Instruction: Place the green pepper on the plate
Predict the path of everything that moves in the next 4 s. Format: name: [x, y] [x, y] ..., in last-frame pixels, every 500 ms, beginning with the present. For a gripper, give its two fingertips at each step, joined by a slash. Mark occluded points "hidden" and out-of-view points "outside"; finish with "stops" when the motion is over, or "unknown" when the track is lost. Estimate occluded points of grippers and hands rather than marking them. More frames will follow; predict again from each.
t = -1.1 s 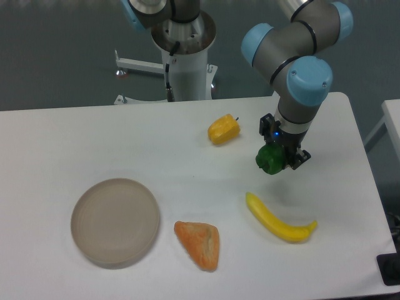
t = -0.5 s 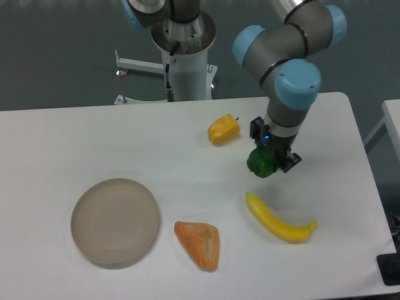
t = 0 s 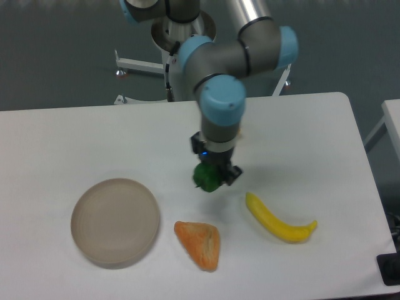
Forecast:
green pepper: [208, 177] [162, 191] [132, 207] [109, 219] [116, 218] stops
gripper: [209, 174]/[209, 174] [164, 189]/[164, 189] [122, 206]/[117, 201] [122, 220]/[99, 197] [144, 218]/[117, 197] [228, 193]/[199, 172] [264, 179]/[238, 155] [273, 178]/[249, 152] [272, 180]/[249, 154]

